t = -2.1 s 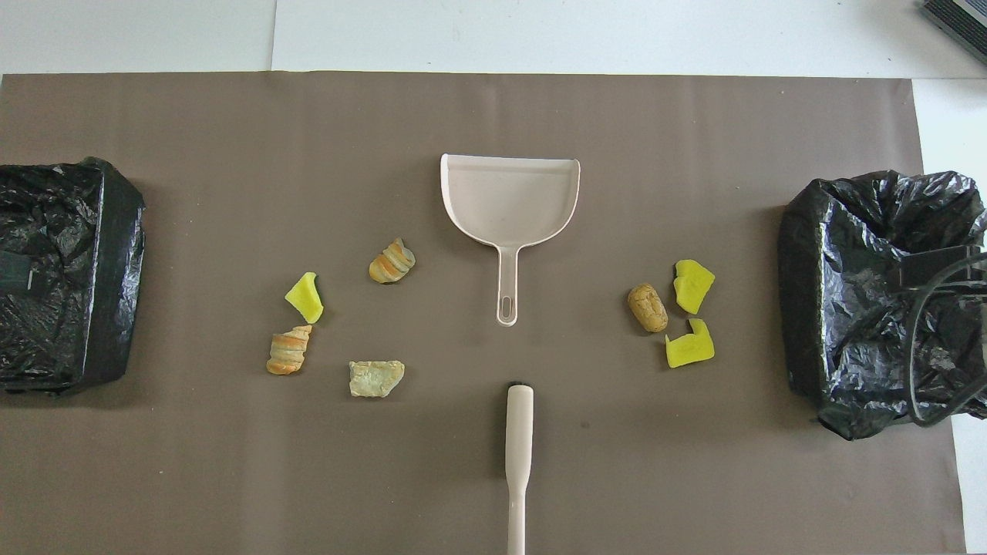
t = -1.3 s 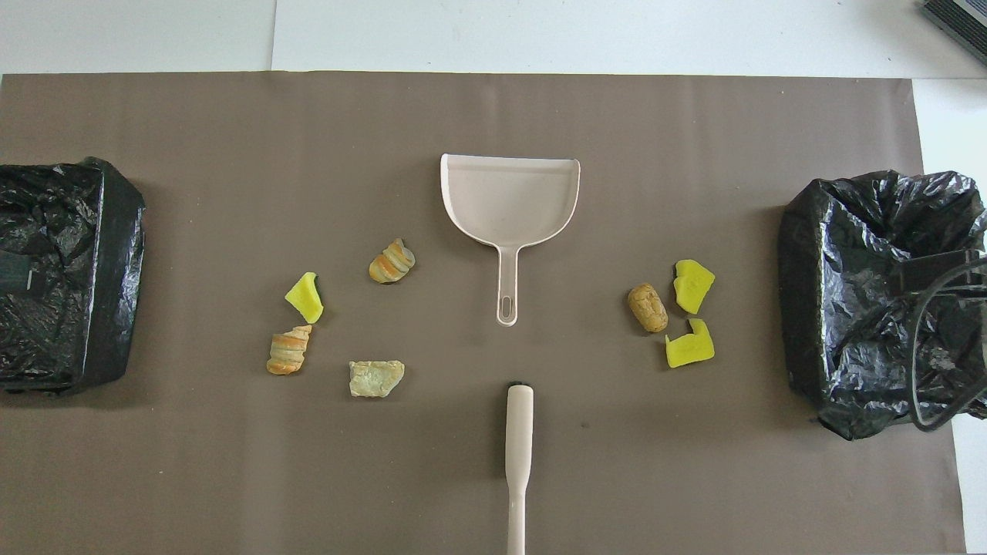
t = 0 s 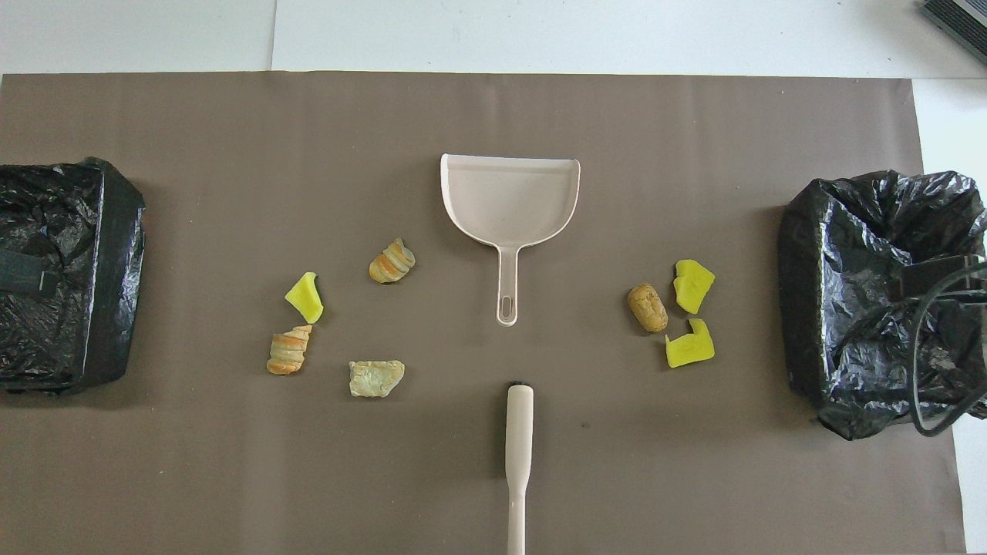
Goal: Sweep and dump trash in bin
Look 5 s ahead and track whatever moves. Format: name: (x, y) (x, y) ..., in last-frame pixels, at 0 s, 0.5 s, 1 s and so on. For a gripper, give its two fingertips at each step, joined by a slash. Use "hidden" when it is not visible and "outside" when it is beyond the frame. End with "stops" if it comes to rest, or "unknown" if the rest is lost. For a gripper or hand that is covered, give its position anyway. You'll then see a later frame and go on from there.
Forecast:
beige hand brush: (518, 475) (518, 475) (518, 475) (518, 475) (518, 475) (518, 475) (518, 475) (518, 475) (518, 475) (517, 474) (491, 464)
robot's left gripper: (45, 288)/outside (42, 288)/outside (53, 287)/outside (164, 308)/(70, 294) (286, 340)/(201, 321) (429, 403)/(355, 386) (514, 468)/(451, 455) (551, 510)/(491, 497) (544, 532)/(488, 520) (522, 521)/(506, 518) (500, 510)/(483, 509)

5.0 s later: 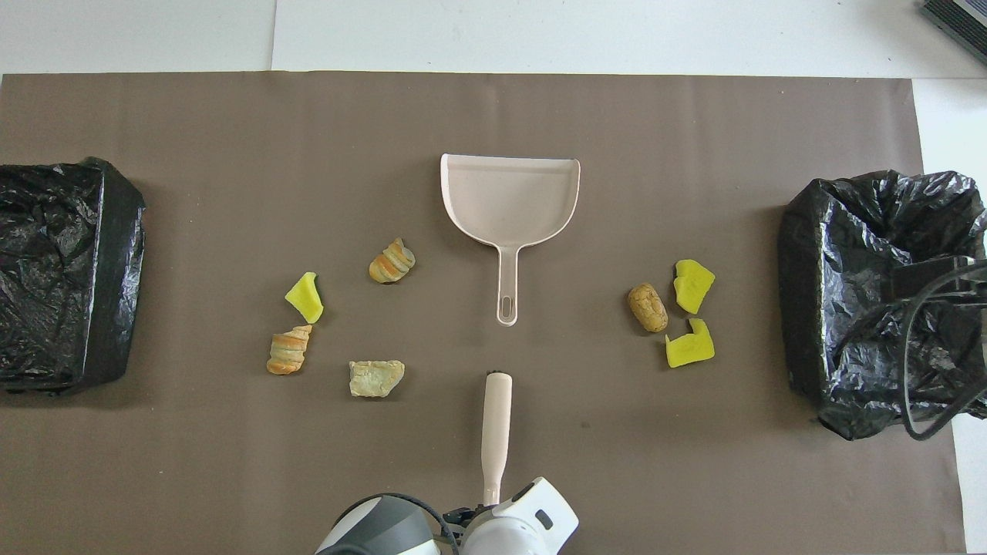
beige dustpan: (509, 216) (509, 216) (509, 216) (509, 216) (509, 216) (509, 216) (510, 216) (516, 217) (540, 231) (538, 282) (530, 316)
beige hand brush: (493, 466) (403, 401) (326, 362) (254, 332) (238, 345) (244, 359) (292, 371) (323, 371) (296, 350) (297, 356) (318, 370)
yellow sponge piece: (305, 298) (305, 298) (305, 298) (305, 298) (305, 298) (306, 298) (328, 298) (365, 299) stops
orange striped pastry piece: (288, 350) (288, 350) (288, 350) (288, 350) (288, 350) (289, 350) (327, 353) (362, 359) stops
pale bread chunk: (375, 378) (375, 378) (375, 378) (375, 378) (375, 378) (375, 378) (380, 380) (399, 388) stops
robot's left gripper: (501, 511)/(485, 510) (419, 440)/(402, 442) (340, 388)/(322, 391) (270, 365)/(252, 369) (250, 376)/(233, 378) (256, 393)/(238, 395) (306, 409)/(288, 410) (335, 405)/(318, 405) (306, 384)/(289, 386) (305, 387)/(288, 388) (327, 405)/(310, 407)
robot's right gripper: (979, 294)/(888, 290) (979, 294)/(888, 290) (979, 294)/(888, 290) (981, 308)/(891, 306) (724, 274)/(650, 276) (557, 255)/(499, 248) (534, 271)/(478, 267) (537, 278)/(510, 278) (593, 273)/(574, 280) (608, 305)/(599, 323) (612, 312)/(609, 332)

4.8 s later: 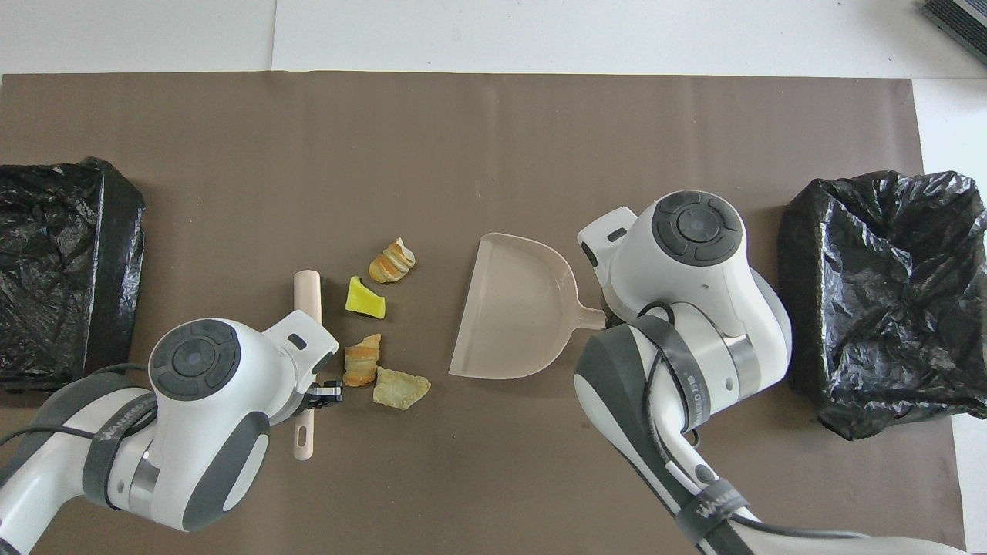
beige dustpan: (531, 310) (528, 328) (525, 339) (528, 349) (529, 351) (529, 351) (532, 353) stops
beige hand brush: (305, 364) (342, 384) (365, 378) (423, 400) (485, 423) (467, 446) (430, 464) (426, 465) (451, 448) (463, 400) (500, 373)
yellow sponge piece: (365, 299) (373, 298) (391, 290) (433, 285) (484, 302) (495, 308) (496, 311) stops
orange striped pastry piece: (361, 359) (375, 359) (396, 358) (446, 375) (447, 414) (447, 420) (450, 417) (452, 416) (460, 409) (467, 396) hidden
pale bread chunk: (399, 388) (409, 393) (420, 397) hidden (484, 404) (487, 397) (495, 396) (503, 402) (503, 402) (507, 401) hidden
robot's left gripper: (316, 397)/(299, 398) (354, 418)/(338, 420) (376, 409)/(360, 411) (434, 430)/(418, 431) (497, 468)/(480, 467) (495, 479)/(478, 479) (446, 503)/(429, 509) (455, 498)/(440, 508) (484, 475)/(471, 485) (489, 420)/(475, 429) (540, 399)/(525, 407)
robot's right gripper: (612, 309)/(609, 328) (609, 321)/(607, 341) (606, 335)/(605, 355) (611, 344)/(610, 364) (613, 345)/(612, 365) (613, 345)/(612, 365) (615, 340)/(615, 360) (619, 336)/(620, 355) stops

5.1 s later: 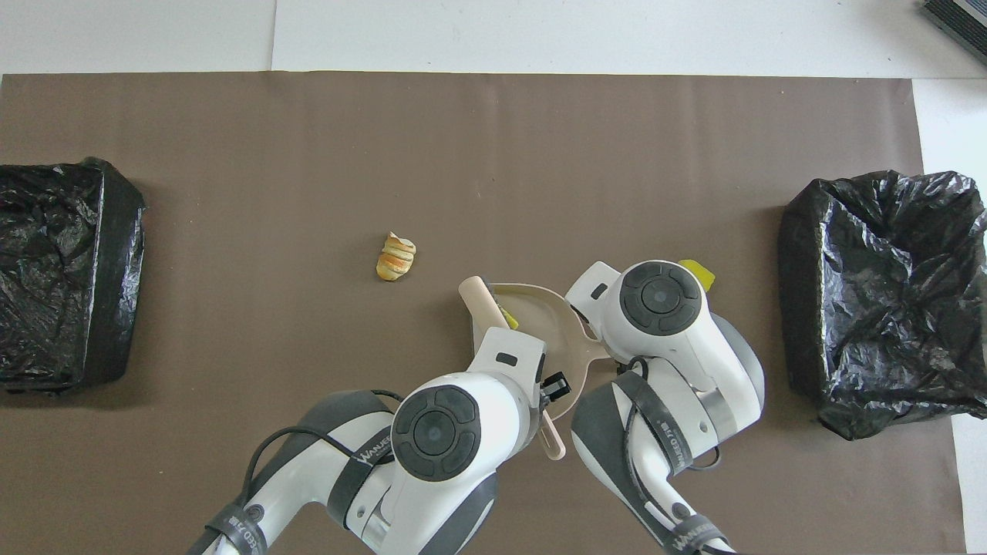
beige dustpan: (537, 356) (537, 356) (537, 356) (537, 356) (537, 352) (544, 354) (548, 357) (550, 359) (563, 348) (582, 332) (620, 311)
beige hand brush: (512, 367) (479, 339) (406, 290) (334, 244) (333, 270) (376, 318) (428, 368) (483, 411) (494, 407) (491, 386) (456, 374)
yellow sponge piece: (500, 316) (482, 301) (465, 286) (449, 271) (450, 272) (466, 282) (492, 295) (519, 308) (531, 298) (545, 281) (584, 257)
small striped croissant piece: (396, 257) (396, 257) (396, 257) (396, 257) (400, 261) (431, 296) (472, 337) (521, 375) (531, 358) (528, 323) (525, 300)
orange striped pastry piece: hidden hidden hidden (433, 327) (435, 329) (445, 350) (470, 378) (512, 404) (528, 392) (535, 371) (516, 343)
pale bread chunk: hidden (514, 404) (514, 404) (513, 404) (508, 399) (510, 401) (517, 405) (535, 409) (552, 397) (565, 381) (604, 361)
robot's left gripper: (543, 395)/(529, 403) (511, 369)/(496, 376) (430, 305)/(415, 309) (335, 283)/(319, 281) (321, 302)/(306, 297) (353, 335)/(339, 328) (414, 405)/(400, 397) (473, 458)/(458, 450) (489, 453)/(473, 448) (503, 425)/(486, 424) (461, 392)/(443, 394)
robot's right gripper: (620, 335)/(622, 355) (620, 335)/(622, 355) (620, 335)/(622, 355) (620, 335)/(622, 355) (622, 347)/(621, 366) (620, 353)/(617, 372) (632, 359)/(630, 378) (635, 360)/(633, 380) (635, 360)/(633, 379) (649, 342)/(646, 361) (712, 309)/(711, 329)

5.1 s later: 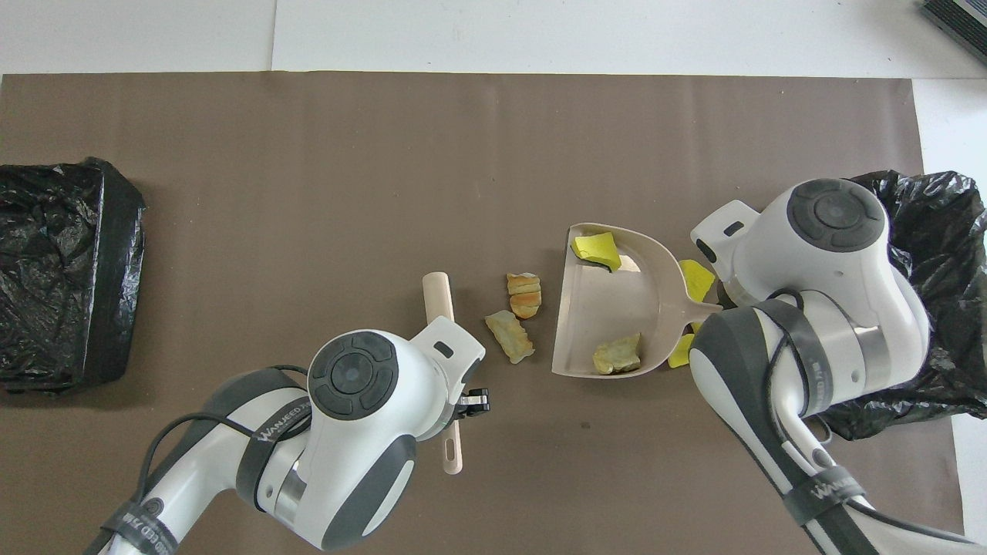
beige dustpan: (632, 305) (650, 309) (633, 321) (628, 327) (645, 324) (609, 335) (566, 344) (566, 345) (565, 343) (561, 340) (549, 339)
beige hand brush: (444, 372) (446, 384) (423, 364) (417, 356) (421, 356) (430, 359) (458, 367) (505, 391) (522, 396) (508, 376) (460, 342)
yellow sponge piece: (597, 250) (612, 257) (593, 271) (583, 279) (589, 277) (563, 283) (533, 287) (542, 293) (543, 291) (544, 290) (535, 289)
small striped croissant piece: (524, 294) (524, 294) (524, 294) (524, 294) (524, 294) (516, 294) (493, 294) (506, 295) (491, 296) (485, 295) (475, 292)
orange striped pastry piece: (509, 335) (481, 350) (481, 350) (481, 350) (481, 350) (482, 350) (487, 349) (511, 364) (510, 365) (517, 358) (508, 355)
pale bread chunk: (617, 355) (643, 358) (629, 372) (614, 381) hidden hidden (538, 392) hidden hidden (529, 388) (520, 387)
robot's left gripper: (460, 404)/(443, 406) (461, 418)/(445, 420) (426, 393)/(410, 396) (434, 386)/(419, 389) (438, 389)/(423, 391) (439, 388)/(424, 391) (465, 401)/(449, 400) (511, 431)/(495, 427) (531, 436)/(515, 432) (518, 418)/(502, 415) (474, 387)/(457, 383)
robot's right gripper: (719, 305)/(718, 325) (744, 295)/(744, 315) (719, 300)/(722, 320) (726, 302)/(730, 323) (724, 301)/(728, 322) (696, 318)/(697, 339) (655, 337)/(653, 357) (649, 343)/(646, 363) (646, 344)/(643, 364) stops

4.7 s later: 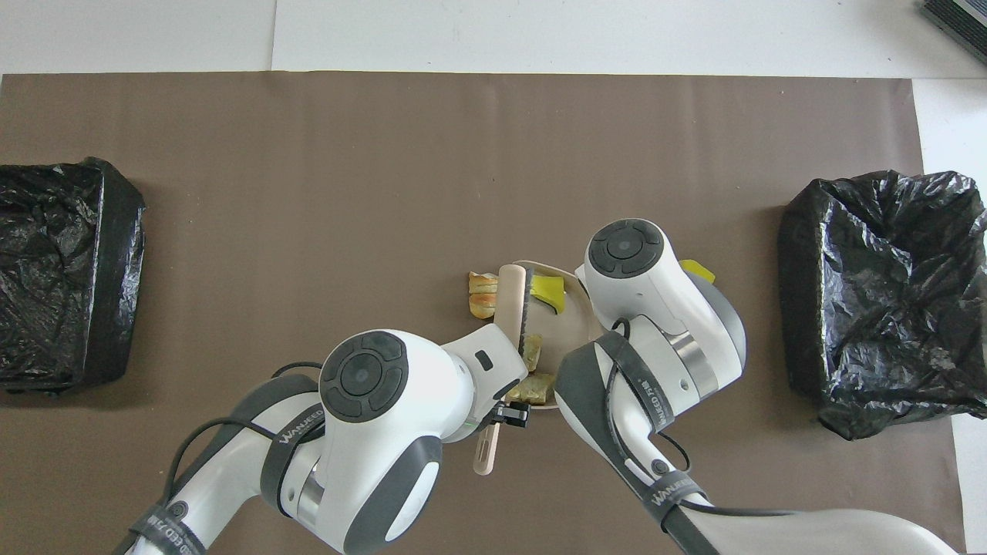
beige dustpan: (560, 339) (544, 339) (546, 340) (551, 341) (552, 342) (564, 333) (669, 275) (864, 246) (964, 280) (936, 301) (959, 290)
beige hand brush: (500, 367) (438, 329) (399, 318) (427, 350) (470, 377) (456, 372) (476, 434) (487, 491) (489, 505) stops
yellow sponge piece: (544, 290) (530, 289) (532, 289) (538, 290) (548, 295) (565, 287) (673, 230) (868, 197) (951, 224) (891, 253) (868, 251)
small striped croissant piece: (484, 294) (469, 291) (466, 290) (481, 304) (545, 328) (574, 325) (676, 273) (871, 246) (970, 264) (920, 282) (890, 270)
orange striped pastry piece: (520, 355) (501, 355) (505, 358) (512, 359) (527, 362) (537, 354) (631, 297) (821, 275) (932, 306) (896, 325) (851, 313)
pale bread chunk: (529, 388) (515, 386) (522, 388) (529, 388) (538, 391) (550, 382) (642, 331) (834, 311) (956, 343) (929, 367) (947, 353)
robot's left gripper: (506, 410)/(490, 407) (441, 370)/(426, 367) (385, 349)/(371, 345) (413, 387)/(400, 381) (467, 422)/(453, 414) (455, 407)/(440, 404) (479, 458)/(462, 458) (495, 541)/(478, 541) (500, 553)/outside (502, 550)/(477, 551) (495, 477)/(433, 475)
robot's right gripper: (643, 347)/(639, 366) (628, 344)/(624, 363) (625, 346)/(622, 365) (639, 341)/(637, 360) (640, 342)/(638, 361) (645, 339)/(643, 359) (731, 302)/(726, 322) (963, 273)/(956, 296) outside outside outside

